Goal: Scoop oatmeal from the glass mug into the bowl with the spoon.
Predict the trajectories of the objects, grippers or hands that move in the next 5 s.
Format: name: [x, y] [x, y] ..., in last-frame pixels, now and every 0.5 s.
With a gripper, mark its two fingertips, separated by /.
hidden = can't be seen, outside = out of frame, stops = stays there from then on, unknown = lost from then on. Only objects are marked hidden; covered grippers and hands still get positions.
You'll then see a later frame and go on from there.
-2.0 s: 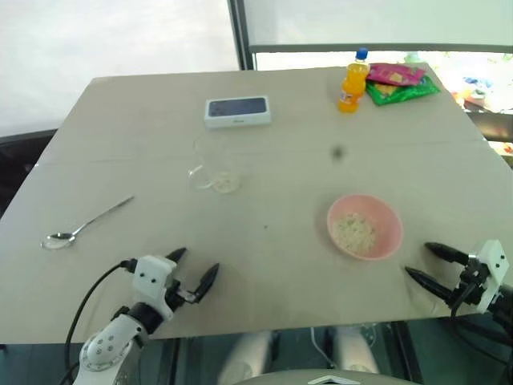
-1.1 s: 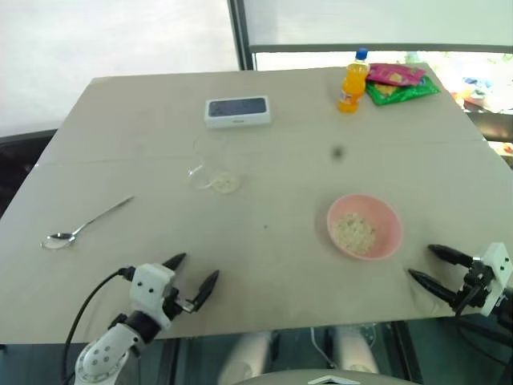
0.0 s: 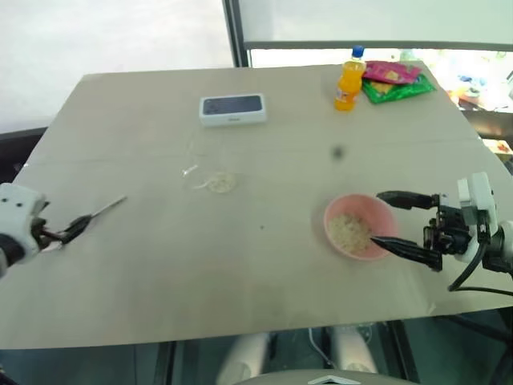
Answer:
metal spoon: [82, 226] [81, 227] [80, 228] [93, 199] [81, 118] [183, 96] [297, 93] [299, 95] [307, 98] [356, 97] [361, 103]
glass mug: [211, 163] [209, 164] [204, 168] [209, 164] [207, 164] [201, 165] [196, 167] stops
left gripper: [50, 203]/[91, 216] [54, 221]/[80, 236] [74, 236]/[77, 239] [90, 205]/[94, 207] [76, 134]/[80, 136] [173, 106]/[176, 109] [281, 97]/[283, 101] [285, 98]/[288, 103] [272, 99]/[282, 117] [155, 115]/[197, 135] [136, 182]/[173, 187]
right gripper: [370, 238]/[377, 195] [369, 228]/[379, 188] [369, 227]/[383, 189] [371, 228]/[385, 191] [371, 209]/[386, 172] [345, 141]/[352, 117] [318, 74]/[316, 63] [320, 70]/[317, 60] [334, 68]/[332, 63] [387, 72]/[387, 66] [390, 80]/[389, 75]

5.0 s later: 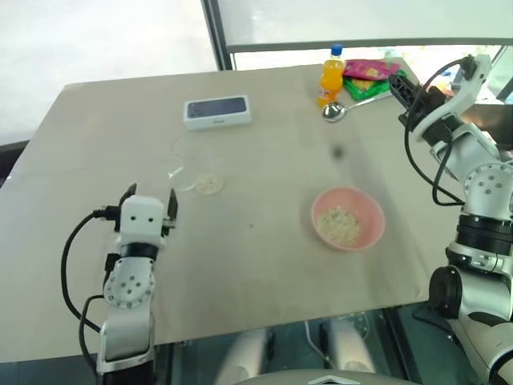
metal spoon: [361, 103] [360, 106] [358, 114] [329, 75] [309, 117] [294, 149] [288, 160] [294, 157] [317, 139] [323, 134] [325, 140]
glass mug: [196, 167] [196, 167] [200, 173] [244, 167] [260, 157] [271, 158] [273, 160] [275, 159] [273, 160] [280, 170] [281, 169]
left gripper: [135, 183]/[172, 188] [144, 172]/[179, 177] [164, 162]/[171, 163] [224, 143]/[228, 148] [252, 131]/[256, 135] [268, 125]/[270, 129] [274, 125]/[276, 130] [278, 124]/[280, 129] [268, 124]/[269, 131] [266, 142]/[269, 148] [265, 141]/[268, 148]
right gripper: [390, 80]/[390, 75] [389, 83]/[388, 79] [385, 92]/[386, 87] [364, 39]/[363, 33] [320, 88]/[321, 84] [290, 129]/[292, 125] [288, 140]/[290, 136] [307, 134]/[308, 130] [341, 115]/[340, 111] [354, 110]/[354, 105] [356, 117]/[355, 113]

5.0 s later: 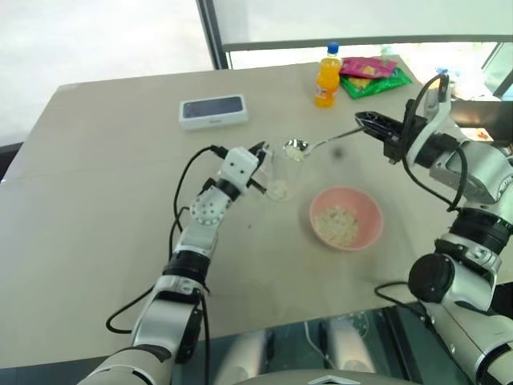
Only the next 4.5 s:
metal spoon: [325, 140] [346, 138] [372, 177] [386, 192] [384, 189] [360, 99] [320, 114] [311, 135] [297, 163] [289, 172]
left gripper: [265, 141]/[268, 148] [268, 142]/[270, 148] [268, 142]/[270, 149] [269, 144]/[272, 150] [265, 144]/[268, 151] [266, 148]/[269, 154] [267, 150]/[269, 156] [268, 149]/[271, 156] [269, 149]/[272, 156] [267, 147]/[271, 163]
right gripper: [356, 117]/[355, 113] [382, 117]/[382, 112] [405, 160]/[405, 156] [406, 164]/[408, 161] [383, 164]/[387, 160] [376, 62]/[380, 58] [331, 82]/[335, 78] [318, 105]/[321, 102] [305, 100]/[313, 96] [310, 87]/[319, 83]

